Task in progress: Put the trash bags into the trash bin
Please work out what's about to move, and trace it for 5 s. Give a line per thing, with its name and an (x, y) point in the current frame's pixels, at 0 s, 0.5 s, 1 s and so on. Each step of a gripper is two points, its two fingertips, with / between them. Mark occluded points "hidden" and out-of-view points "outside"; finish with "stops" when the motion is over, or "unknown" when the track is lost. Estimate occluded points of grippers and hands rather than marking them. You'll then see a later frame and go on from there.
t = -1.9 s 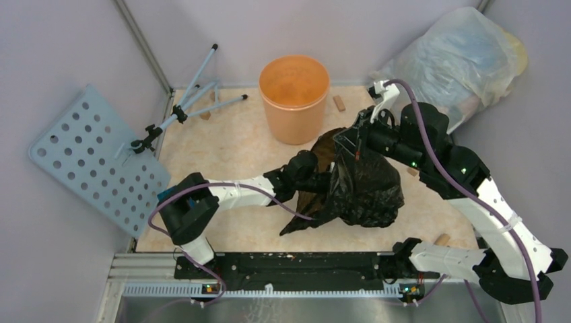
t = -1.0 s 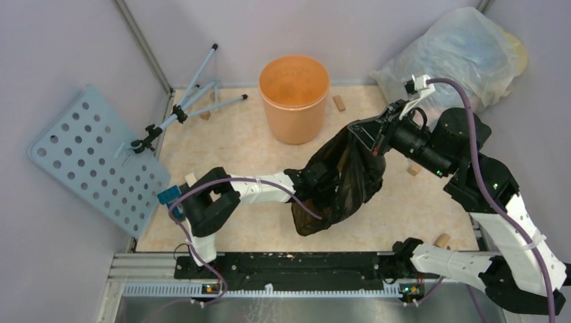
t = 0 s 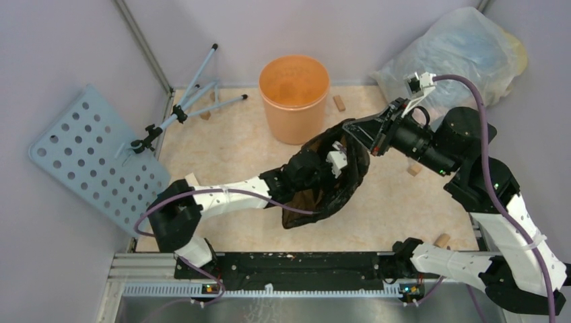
black trash bag: (327, 175) (325, 168) (327, 162) (320, 162) (315, 164) (311, 164) (321, 161) (329, 160) (334, 161) stops
robot's left gripper: (348, 177)/(348, 177) (355, 173)/(357, 175) (350, 157)/(360, 165) (333, 166)/(347, 176) (332, 156)/(338, 162) (339, 155)/(340, 156) (346, 156)/(346, 156) (363, 155)/(363, 155) (361, 164)/(362, 165) (365, 169)/(365, 169) (363, 174)/(363, 174)
robot's right gripper: (344, 123)/(345, 123) (347, 120)/(347, 119) (346, 120)/(346, 120) (352, 118)/(352, 118) (362, 114)/(363, 114) (349, 115)/(349, 114) (337, 116)/(337, 116) (332, 117)/(333, 117) (350, 103)/(350, 103) (347, 101)/(348, 101) (346, 99)/(347, 99)

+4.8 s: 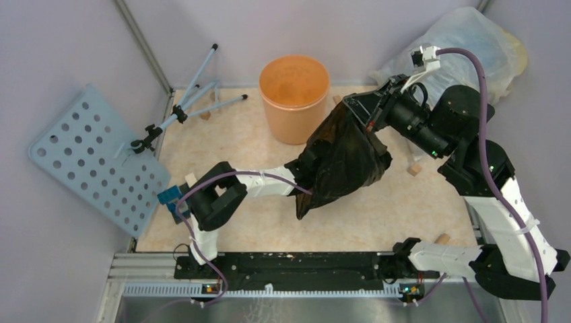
black trash bag: (343, 160) (331, 162) (319, 163) (308, 164) (300, 165) (303, 169) (310, 171) (319, 172) (326, 171) (327, 168) (328, 167)
robot's left gripper: (369, 168)/(369, 168) (350, 178)/(352, 180) (335, 168)/(343, 175) (319, 161)/(331, 171) (320, 176)/(330, 188) (291, 168)/(305, 183) (269, 190)/(287, 201) (275, 210)/(291, 219) (295, 221)/(307, 231) (301, 218)/(317, 227) (286, 207)/(303, 210)
robot's right gripper: (344, 97)/(345, 96) (358, 99)/(358, 99) (357, 106)/(358, 106) (365, 105)/(366, 105) (343, 109)/(343, 108) (343, 106)/(344, 106) (343, 107)/(344, 107) (343, 108)/(344, 108) (342, 109)/(343, 108) (333, 112)/(333, 112) (333, 117)/(334, 117)

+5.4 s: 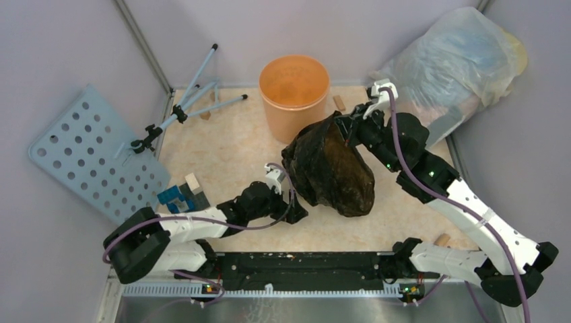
black trash bag: (328, 167) (330, 169) (327, 170) (323, 172) (324, 174) (326, 174) (327, 175) (327, 175) (328, 175) (327, 175) (317, 169)
robot's left gripper: (290, 207)/(307, 212) (295, 189)/(304, 190) (293, 170)/(298, 171) (314, 156)/(322, 158) (296, 163)/(311, 167) (267, 178)/(284, 184) (268, 200)/(283, 204) (278, 204)/(289, 204) (285, 199)/(294, 199) (292, 196)/(292, 196) (276, 174)/(276, 174)
robot's right gripper: (335, 117)/(336, 116) (339, 117)/(340, 117) (349, 119)/(349, 119) (336, 126)/(336, 126) (331, 128)/(331, 128) (330, 130)/(331, 130) (329, 131)/(329, 131) (334, 133)/(334, 133) (337, 136)/(337, 135) (339, 138)/(339, 138) (353, 154)/(353, 154)

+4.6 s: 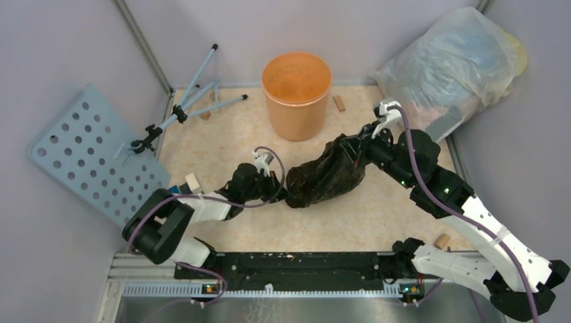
black trash bag: (327, 175) (315, 168) (304, 165) (291, 176) (283, 185) (273, 183) (271, 186) (273, 193) (275, 200) stops
robot's left gripper: (290, 194)/(290, 194) (272, 171)/(272, 171) (241, 159)/(241, 159) (249, 169)/(249, 169) (245, 169)/(245, 169) (244, 171)/(244, 171) (245, 172)/(245, 172) (247, 174)/(247, 174) (250, 182)/(250, 182) stops
robot's right gripper: (340, 139)/(341, 138) (357, 154)/(357, 154) (363, 158)/(372, 157) (333, 184)/(353, 174) (309, 193)/(327, 174) (294, 213)/(308, 189) (286, 215)/(296, 193) (281, 259)/(283, 236) (283, 227)/(294, 202) (274, 198)/(285, 185) (259, 191)/(269, 180)

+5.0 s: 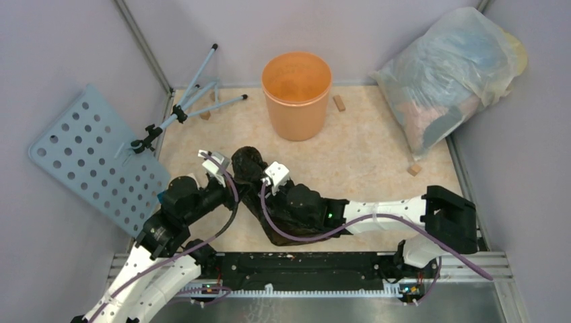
black trash bag: (276, 203) (278, 197) (282, 192) (288, 187) (291, 185) (292, 185) (293, 185) (293, 185) (293, 174) (310, 182) (332, 202)
robot's left gripper: (253, 184)/(253, 184) (249, 180)/(249, 180) (246, 180)/(246, 180) (247, 179)/(247, 179) (247, 179)/(247, 179) (251, 178)/(251, 178) (250, 175)/(250, 175) (248, 174)/(248, 174) (254, 167)/(254, 167) (241, 71)/(241, 71) (270, 202)/(270, 202)
robot's right gripper: (259, 191)/(269, 180) (270, 181)/(278, 175) (309, 142)/(326, 138) (314, 164)/(335, 157) (325, 173)/(346, 167) (328, 182)/(338, 179) (328, 188)/(346, 184) (337, 186)/(338, 186) (329, 173)/(329, 173) (362, 44)/(363, 43) (340, 207)/(340, 206)

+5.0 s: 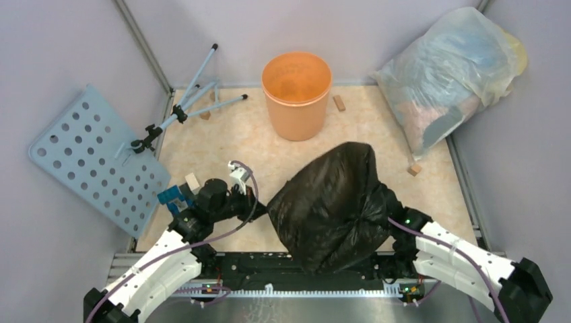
black trash bag: (333, 209) (321, 105) (308, 140) (307, 139) (298, 168) (288, 204) (296, 155) (305, 105) (313, 148) (319, 187) (337, 209)
robot's left gripper: (269, 208)/(269, 208) (223, 92)/(223, 92) (265, 174)/(265, 174) (250, 155)/(250, 155) (271, 148)/(271, 148) (266, 188)/(266, 188) (259, 181)/(259, 181) (255, 42)/(255, 42) (262, 182)/(262, 182) (266, 193)/(266, 193) (275, 174)/(275, 174)
robot's right gripper: (340, 209)/(341, 209) (358, 65)/(358, 65) (335, 167)/(335, 167) (345, 149)/(346, 149) (328, 128)/(329, 128) (338, 177)/(338, 177) (341, 183)/(341, 182) (345, 20)/(345, 19) (337, 172)/(337, 172) (334, 169)/(335, 168) (324, 162)/(324, 161)

